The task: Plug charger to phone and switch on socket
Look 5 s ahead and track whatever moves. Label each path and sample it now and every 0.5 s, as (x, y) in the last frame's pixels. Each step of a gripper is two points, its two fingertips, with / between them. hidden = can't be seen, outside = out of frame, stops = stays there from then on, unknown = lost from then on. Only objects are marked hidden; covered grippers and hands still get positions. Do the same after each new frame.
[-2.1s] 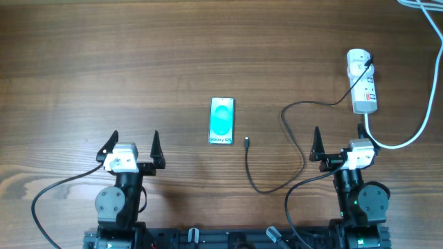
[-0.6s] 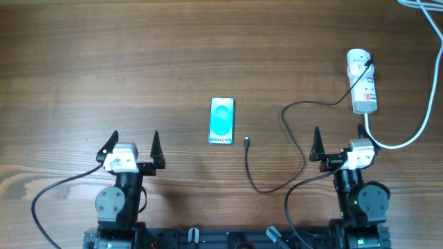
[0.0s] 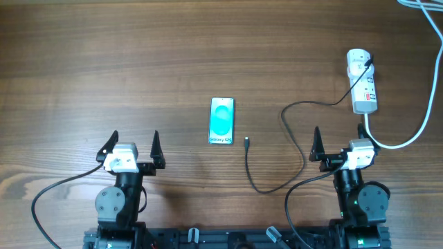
robot's left gripper: (118, 132)/(156, 132) (125, 125)/(163, 131) (128, 110)/(167, 115) (188, 109)/(222, 114) (210, 96)/(246, 96) (204, 111)/(238, 109) (205, 111)/(238, 109) (208, 124)/(240, 124) stops

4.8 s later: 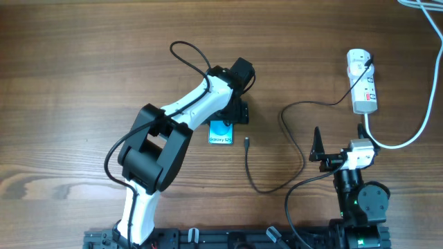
blue-screen smartphone: (221, 121) (221, 121) (221, 121) (238, 117) (247, 93) (238, 67) (228, 60) (228, 61) (228, 61) (228, 61) hidden
robot's left gripper: (208, 121)/(238, 122) (208, 121)/(238, 121) (210, 121)/(233, 121) (218, 117)/(240, 116) (254, 99)/(270, 83) (230, 71)/(233, 43) stops
robot's right gripper: (318, 128)/(357, 125) (318, 128)/(357, 125) (318, 128)/(357, 125) (318, 128)/(357, 125) (318, 128)/(357, 125) (318, 128)/(357, 125) (318, 127)/(358, 124) (297, 146)/(327, 122) (286, 125)/(308, 97) (234, 113)/(272, 100) (214, 72)/(251, 69)

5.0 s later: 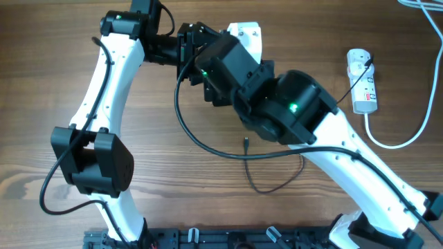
blue-screen smartphone: hidden hidden hidden (234, 58) (235, 59) hidden hidden (223, 54) (208, 55) (190, 65) (173, 75)
robot's left gripper: (227, 71)/(230, 42) (227, 71)/(230, 42) (226, 71)/(229, 40) (227, 72)/(229, 37) (228, 63)/(229, 48) (227, 55)/(227, 55) (229, 55)/(229, 55) (228, 53)/(228, 53) (187, 58)/(187, 58) (156, 75)/(156, 74) (156, 75)/(157, 75)
robot's right gripper: (214, 72)/(251, 69) (222, 64)/(238, 63) (229, 61)/(230, 61) (233, 55)/(234, 56) (238, 60)/(238, 61) (231, 58)/(231, 59) (224, 47)/(244, 82) (247, 85)/(294, 90) (267, 99)/(305, 100) (252, 140)/(265, 141) (241, 147)/(254, 147)

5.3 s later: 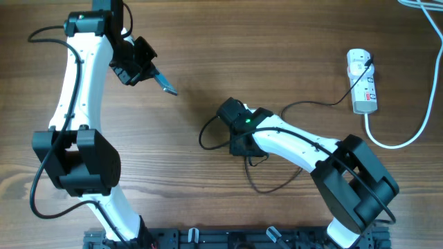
blue-screen smartphone: (162, 81) (162, 81) (162, 81) (162, 81) (162, 81) (184, 73) (227, 64) (239, 65) stops
black charger cable: (291, 136) (291, 136) (291, 136) (291, 136) (291, 136) (291, 136) (290, 134) (290, 131) (289, 129) stops
robot's left gripper: (156, 75)/(157, 74) (156, 75)/(156, 75) (156, 75)/(156, 75) (156, 75)/(156, 75) (156, 75)/(156, 75) (177, 67)/(177, 66) (240, 71)/(241, 71) (237, 64)/(237, 64) (238, 67)/(238, 67) stops
robot's right gripper: (242, 148)/(253, 149) (243, 147)/(251, 148) (246, 149)/(250, 149) (242, 150)/(250, 151) (245, 153)/(249, 153) (243, 154)/(244, 154) (237, 148)/(238, 148) (234, 133)/(234, 133) (238, 123)/(239, 123) stops

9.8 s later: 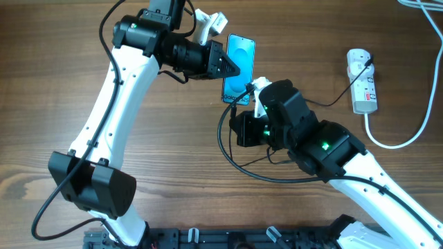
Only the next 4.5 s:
blue-screen smartphone: (239, 69) (239, 69) (238, 69) (238, 68) (237, 68) (236, 72) (229, 76) (226, 94) (224, 97) (221, 103)
robot's left gripper: (238, 71)/(238, 71) (238, 71)/(238, 71) (238, 71)/(238, 71) (238, 71)/(238, 71) (237, 70)/(237, 70) (238, 74)/(238, 74) (226, 78)/(226, 78) (226, 96)/(226, 96) (223, 99)/(225, 99) (221, 106)/(224, 105)
robot's right gripper: (232, 122)/(233, 122) (232, 122)/(233, 122) (232, 121)/(232, 121) (232, 119)/(232, 119) (233, 118)/(233, 118) (239, 97)/(243, 97) (234, 117)/(267, 118) (233, 125)/(267, 126) (232, 126)/(266, 128) (231, 129)/(265, 131)

